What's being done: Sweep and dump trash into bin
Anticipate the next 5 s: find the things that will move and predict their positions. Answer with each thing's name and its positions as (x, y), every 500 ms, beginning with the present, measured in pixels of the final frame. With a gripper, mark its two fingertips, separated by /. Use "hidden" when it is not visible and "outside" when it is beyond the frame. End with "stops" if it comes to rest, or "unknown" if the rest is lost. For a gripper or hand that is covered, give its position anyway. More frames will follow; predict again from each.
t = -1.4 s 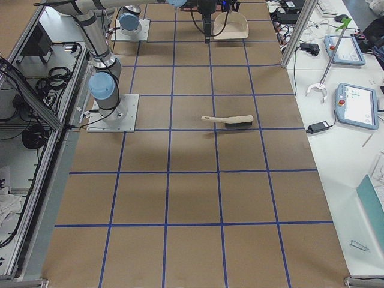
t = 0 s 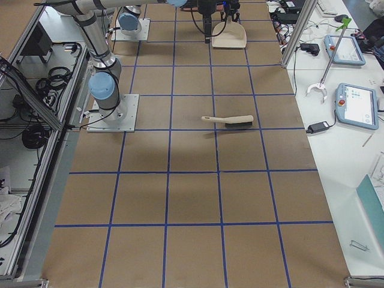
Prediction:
robot's left gripper: (229, 27)/(228, 27) (229, 28)/(228, 28) (234, 27)/(224, 26) (239, 16)/(227, 16) (238, 1)/(226, 4) outside outside outside outside stops

